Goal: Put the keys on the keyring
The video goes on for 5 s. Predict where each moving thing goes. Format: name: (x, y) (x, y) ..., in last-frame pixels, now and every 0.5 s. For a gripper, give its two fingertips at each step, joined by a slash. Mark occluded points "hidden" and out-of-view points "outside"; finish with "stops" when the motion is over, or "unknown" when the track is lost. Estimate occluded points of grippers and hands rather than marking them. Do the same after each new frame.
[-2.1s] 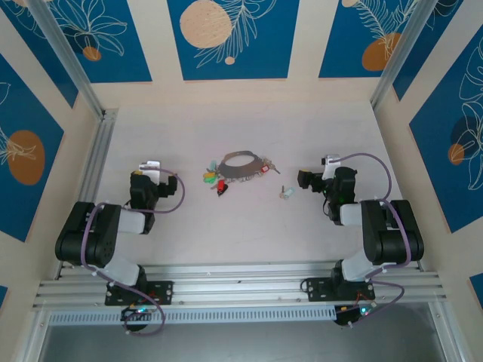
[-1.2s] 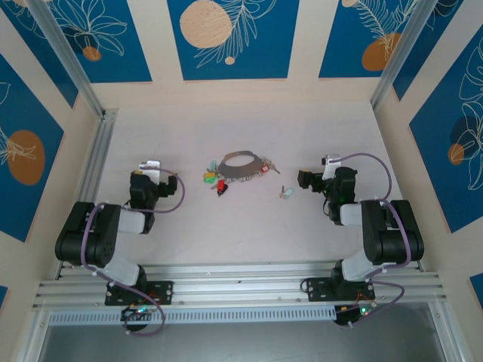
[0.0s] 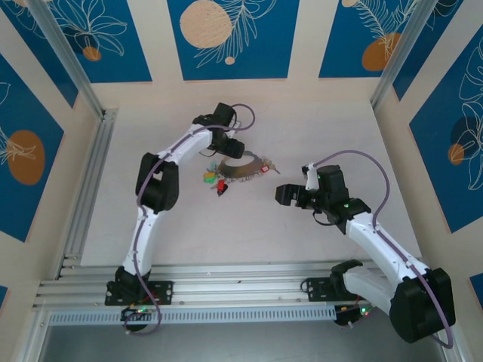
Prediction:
large metal keyring with tagged keys: (238, 170) (234, 180) (230, 191) (226, 201) stops
robot's left gripper: (222, 148)/(239, 154) (224, 156)/(235, 162) (214, 171)/(223, 176) (209, 179)/(224, 189) (248, 183)/(252, 185) (247, 183)/(253, 185) (245, 184)/(251, 186) (247, 185)/(251, 186) stops
robot's right gripper: (277, 192)/(298, 194) (286, 180)/(306, 183) (290, 181)/(311, 183) (286, 184)/(303, 185) (281, 189)/(296, 188) (281, 189)/(296, 188) (285, 187)/(300, 186) (288, 185)/(303, 184) (290, 185)/(305, 184) stops

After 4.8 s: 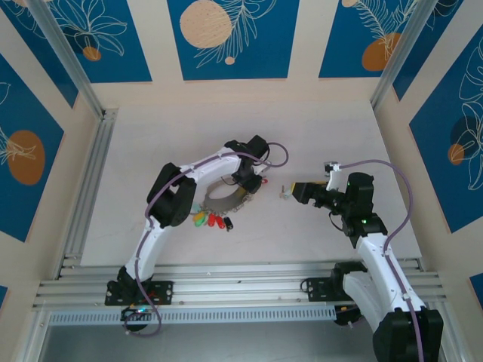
large metal keyring with tagged keys: (226, 201) (226, 202) (225, 204) (224, 206) (242, 200) (246, 204) (247, 197) (241, 211) (242, 211) (237, 222) (241, 217)
robot's left gripper: (249, 187)/(254, 190) (251, 189)/(251, 189) (252, 191)/(252, 191) (251, 190)/(251, 191) (251, 177)/(252, 177) (245, 177)/(245, 177) (241, 179)/(241, 179) (239, 185)/(239, 185) (239, 192)/(239, 192) (241, 197)/(241, 197) (241, 198)/(241, 199)
robot's right gripper: (293, 184)/(308, 183) (296, 183)/(311, 184) (300, 182)/(315, 184) (298, 183)/(312, 184) (282, 193)/(292, 188) (267, 194)/(270, 186) (258, 205)/(260, 192) (257, 198)/(257, 193) (246, 208)/(246, 206) (244, 206)/(244, 205) (244, 203)/(244, 203)

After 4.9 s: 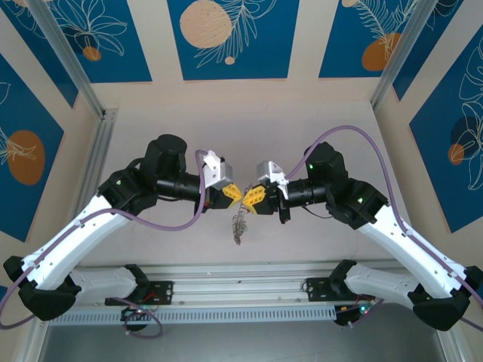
large metal keyring with tagged keys: (241, 216) (241, 221) (240, 219) (240, 217) (241, 217) (242, 217) (238, 225) (245, 233) (244, 222) (244, 226) (245, 220)
robot's left gripper: (241, 198)/(241, 198) (240, 199)/(240, 199) (240, 201)/(240, 201) (240, 200)/(240, 200) (242, 203)/(242, 203) (242, 202)/(242, 203) (242, 201)/(242, 205) stops
robot's right gripper: (244, 203)/(244, 203) (244, 203)/(244, 203) (243, 205)/(243, 201) (245, 208)/(245, 199) (249, 205)/(250, 195) (244, 209)/(244, 204) (244, 207)/(244, 207) (255, 213)/(255, 213) (256, 209)/(256, 209) (255, 205)/(255, 205) (259, 199)/(259, 199)

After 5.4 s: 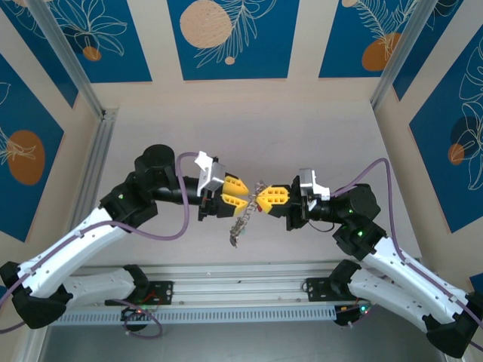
large metal keyring with tagged keys: (246, 215) (246, 211) (239, 218) (237, 230) (236, 232) (235, 230) (238, 228) (244, 225) (243, 231) (245, 223) (244, 219)
robot's left gripper: (248, 193)/(247, 204) (251, 198)/(251, 199) (243, 199)/(243, 199) (237, 211)/(237, 211) (238, 215)/(238, 215) (237, 215)/(237, 216) (239, 214)/(239, 215) (241, 205)/(242, 219) (245, 207)/(245, 212) stops
robot's right gripper: (258, 197)/(258, 197) (256, 196)/(256, 195) (265, 204)/(269, 180) (252, 214)/(254, 201) (243, 215)/(244, 206) (240, 214)/(240, 212) (241, 213)/(241, 212) (248, 207)/(248, 207) (250, 205)/(250, 204) (252, 206)/(252, 206) (255, 209)/(256, 202)

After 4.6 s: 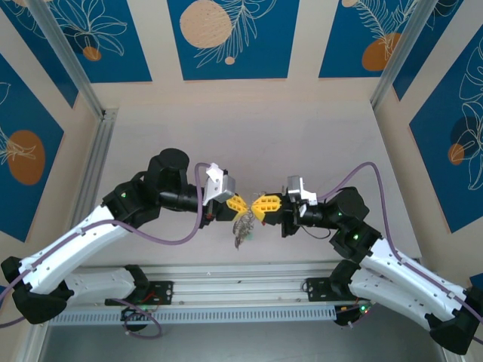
large metal keyring with tagged keys: (245, 222) (244, 218) (241, 219) (235, 225) (231, 226) stops
robot's left gripper: (247, 210)/(247, 210) (245, 208)/(245, 209) (240, 209)/(240, 210) (232, 213)/(232, 213) (229, 217)/(229, 217) (227, 215)/(227, 215) stops
robot's right gripper: (252, 206)/(252, 206) (256, 210)/(257, 201) (261, 203)/(270, 186) (294, 183)/(311, 182) (289, 196)/(301, 198) (283, 194)/(291, 196) (282, 196)/(290, 198) (282, 196)/(288, 197) stops

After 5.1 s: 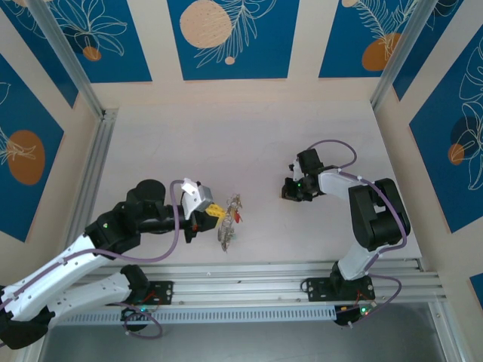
large metal keyring with tagged keys: (229, 222) (227, 220) (223, 211) (223, 209) (224, 211) (224, 214) (222, 219) (221, 224) (220, 225) (221, 223) (222, 221)
key with light blue tag: hidden (275, 202) (255, 220) (234, 225) (225, 220) (224, 217) (223, 216) (222, 216) (221, 216) (220, 217) (225, 215)
robot's left gripper: (225, 214)/(225, 214) (224, 214)/(224, 215) (216, 200)/(217, 201) (220, 200)/(220, 200) (223, 202)/(224, 202) (223, 204)/(223, 204) (221, 204)/(221, 205) stops
robot's right gripper: (284, 196)/(284, 196) (280, 186)/(280, 186) (259, 208)/(259, 208) (231, 216)/(232, 216) (226, 207)/(226, 207) (229, 198)/(229, 198) (228, 199)/(229, 199) (227, 206)/(227, 206) (226, 209)/(226, 209) (225, 209)/(225, 209) (230, 208)/(230, 208)

